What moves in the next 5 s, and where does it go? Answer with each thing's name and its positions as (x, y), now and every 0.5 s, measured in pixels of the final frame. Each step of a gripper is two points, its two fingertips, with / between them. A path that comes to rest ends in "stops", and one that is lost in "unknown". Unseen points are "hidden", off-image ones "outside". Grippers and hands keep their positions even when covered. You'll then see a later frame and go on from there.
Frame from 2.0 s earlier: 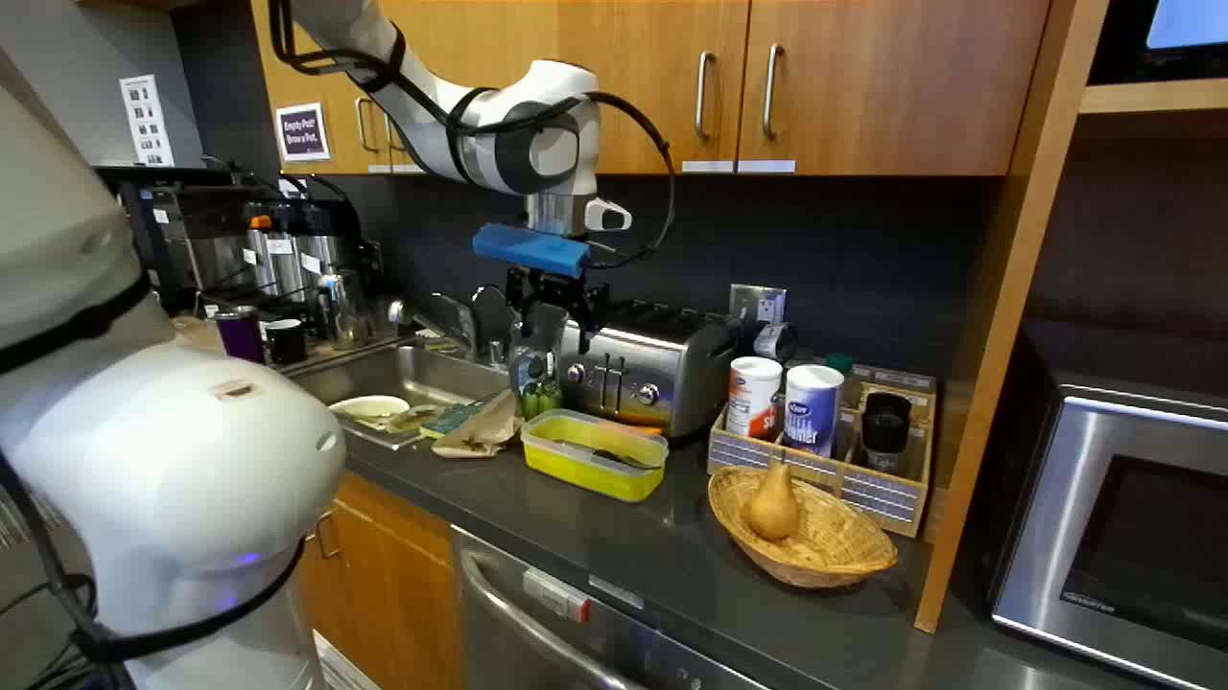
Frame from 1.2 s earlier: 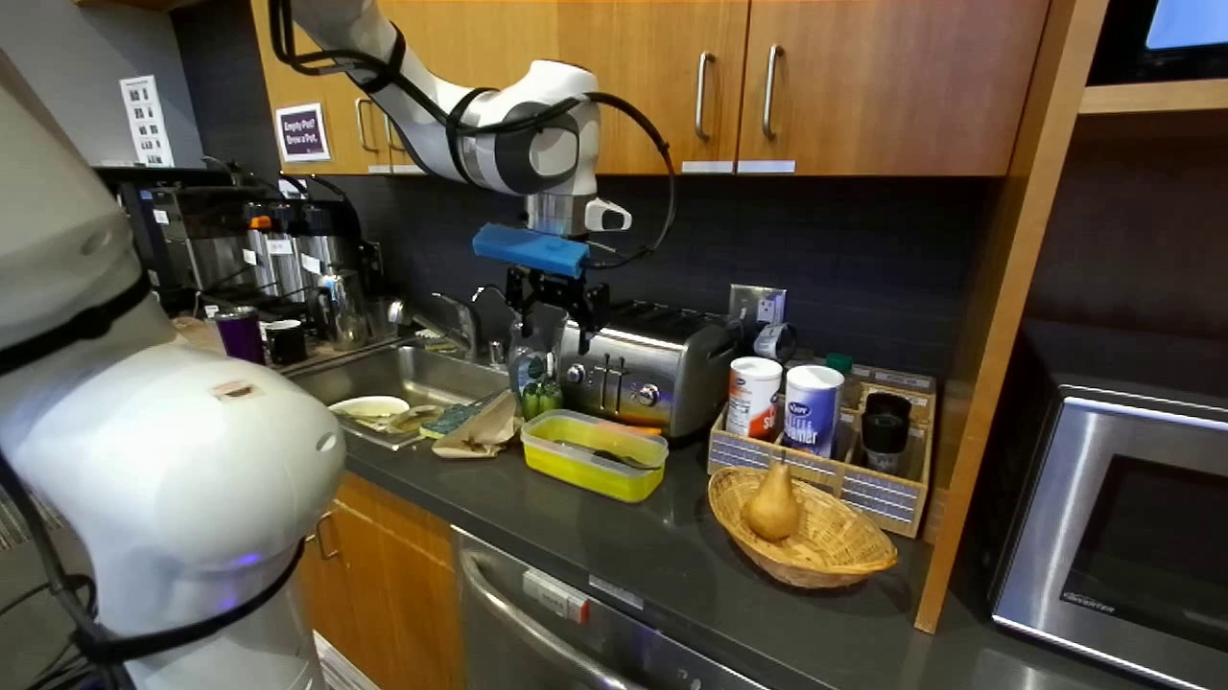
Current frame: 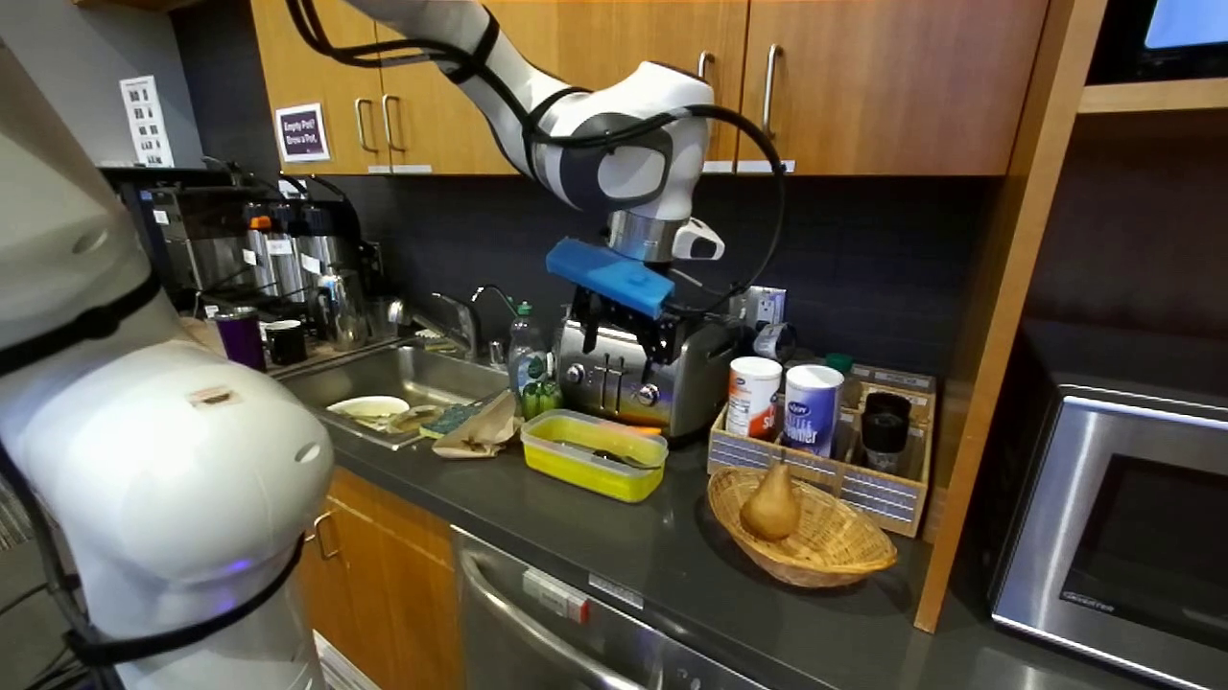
gripper: (645, 381)/(591, 354) (652, 400)/(597, 368) (649, 416)/(596, 381) (668, 445)/(618, 406) (677, 459)/(631, 414) (674, 464)/(632, 416) (664, 466)/(631, 414) (648, 464)/(624, 408) (650, 464)/(626, 407) (656, 468)/(633, 412) (683, 486)/(659, 428)

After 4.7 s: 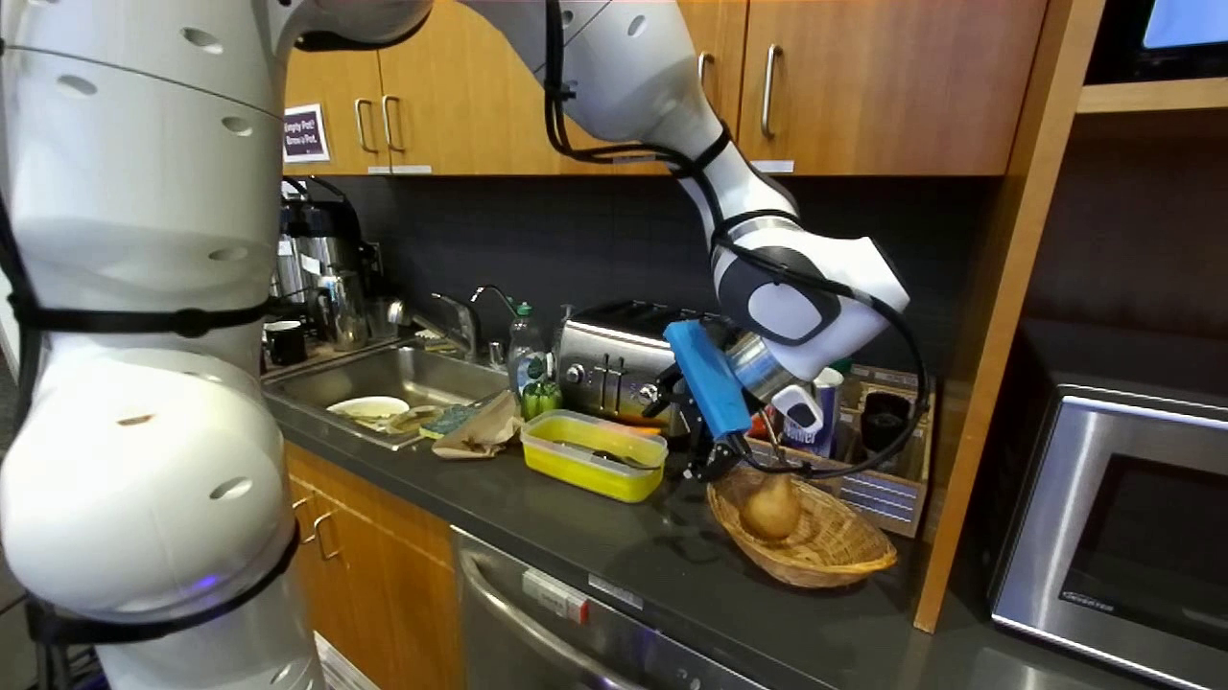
gripper: (671, 476)/(647, 419) (683, 494)/(659, 436) (676, 501)/(652, 444) (675, 496)/(651, 440) (666, 497)/(643, 440) (656, 501)/(634, 449) (637, 492)/(629, 473) (635, 490)/(630, 479) (651, 504)/(630, 464) (673, 508)/(638, 455) (669, 503)/(643, 465)

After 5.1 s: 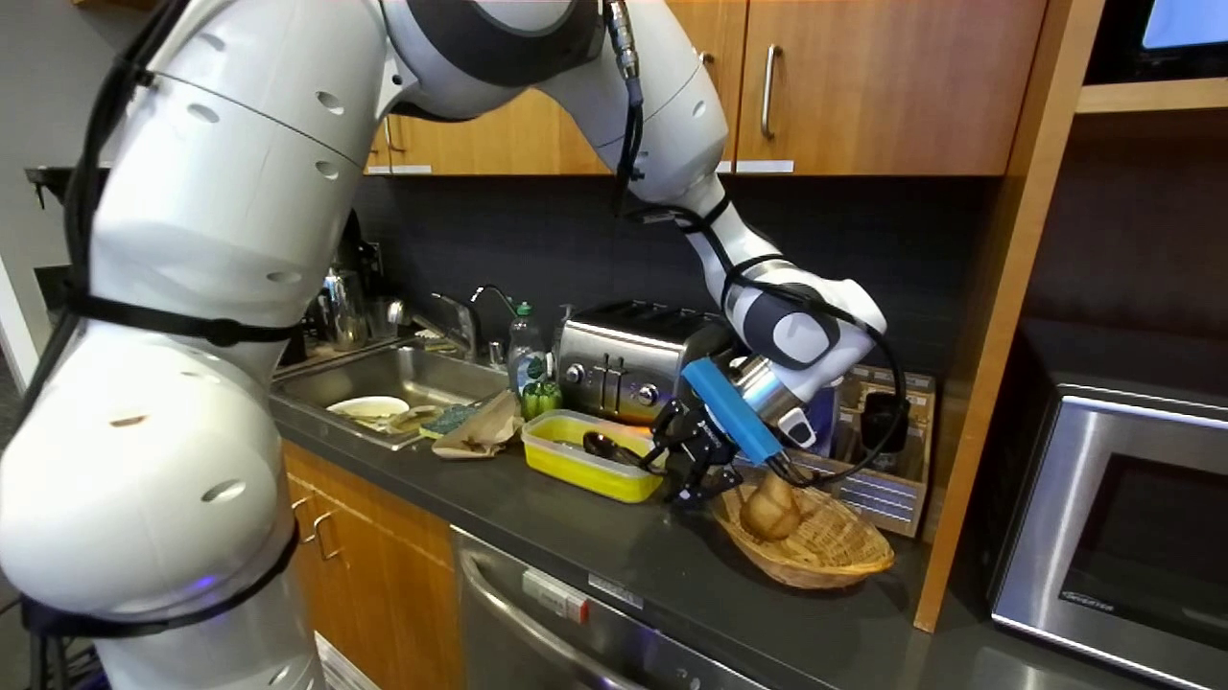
black spoon: (616, 454) (614, 456) (614, 456) (612, 456) (610, 453) (610, 449) (615, 444) (608, 440) (598, 436) (590, 435) (587, 437)
gripper: (667, 501)/(643, 467) (659, 479)/(653, 469) (656, 469)/(653, 465) (653, 468)/(651, 465) (645, 462)/(643, 459) (634, 449)/(631, 446) (626, 444)/(623, 440) (612, 445)/(610, 442) (597, 440)/(595, 437) (591, 438)/(589, 435) (587, 442)/(585, 438)

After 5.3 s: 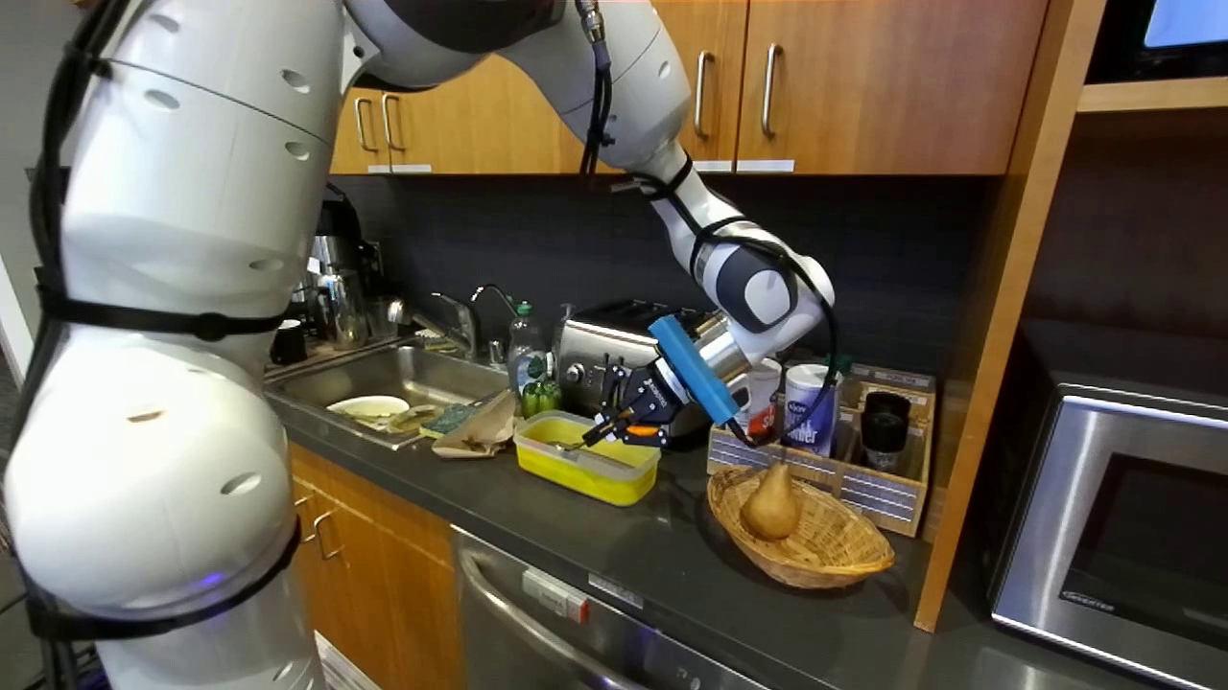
gripper: (588, 444)/(586, 441) (589, 442)/(587, 439) (585, 438)/(583, 435) (585, 423)/(584, 420) (598, 420)/(597, 416) (605, 425)/(604, 422) (602, 427)/(600, 424) (600, 424)/(598, 421) stops

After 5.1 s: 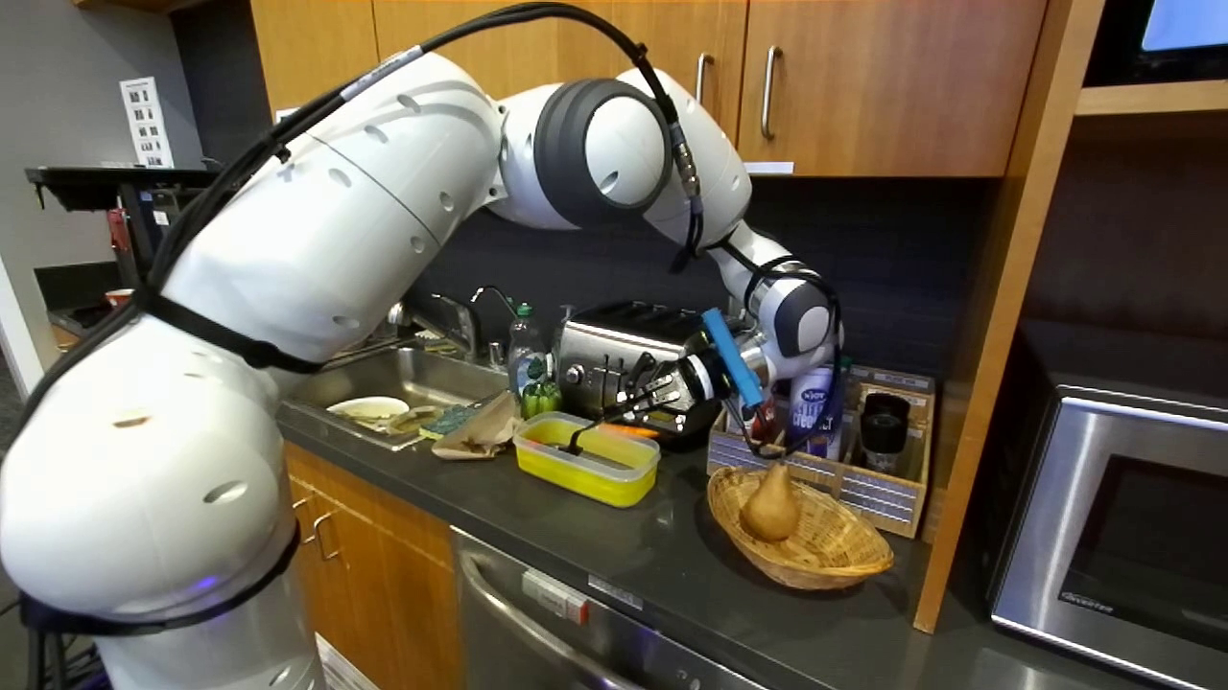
black spoon: (589, 429) (583, 426) (576, 423) (568, 421) (572, 419) (578, 419) (578, 425) (575, 435) (574, 443) stops
gripper: (604, 417)/(603, 414) (604, 417)/(602, 413) (599, 409)/(598, 405) (597, 407)/(595, 404) (602, 405)/(600, 401) (608, 408)/(607, 404) (605, 419)/(604, 415) (592, 441)/(591, 437) (582, 452)/(581, 449) (579, 459)/(577, 455) (580, 464)/(577, 461)

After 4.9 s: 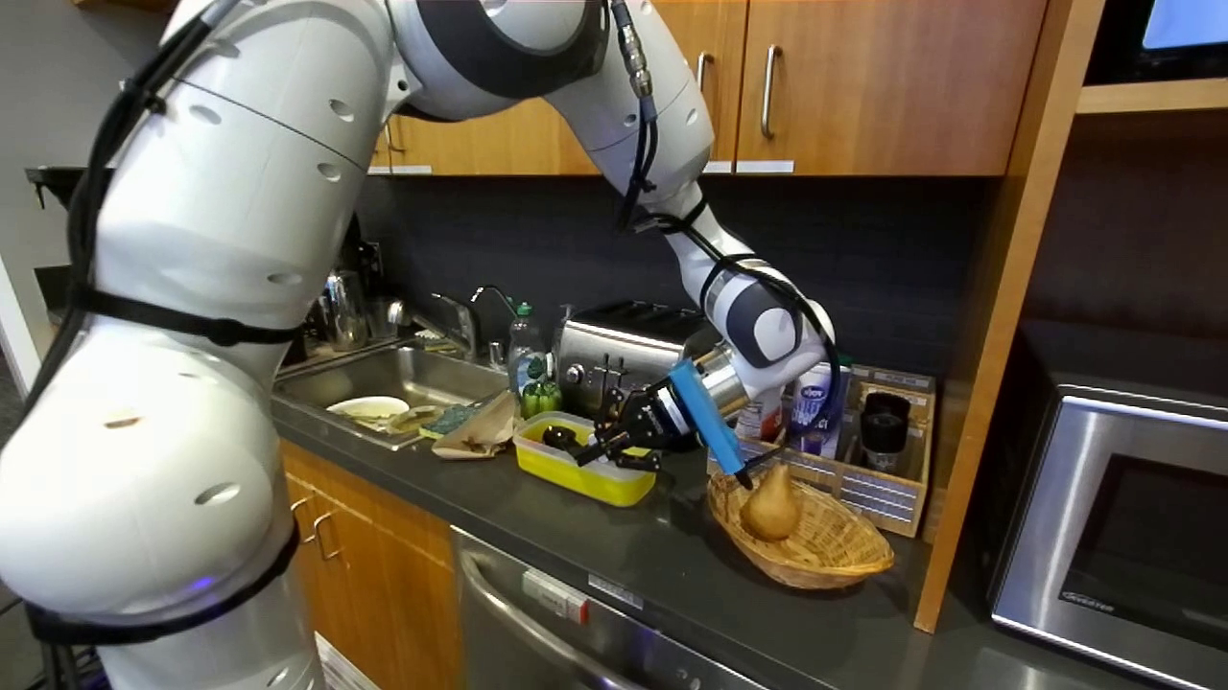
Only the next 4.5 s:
black spoon: (574, 448) (574, 450) (571, 448) (569, 446) (574, 444) (585, 443) (591, 443) (591, 443) (597, 445) (611, 451)
gripper: (578, 462)/(576, 458) (580, 471)/(578, 468) (578, 477)/(575, 474) (577, 473)/(574, 471) (596, 456)/(593, 454) (616, 440)/(613, 438) (617, 438)/(614, 436) (615, 439)/(612, 437) (618, 442)/(609, 438) (636, 447)/(598, 430)

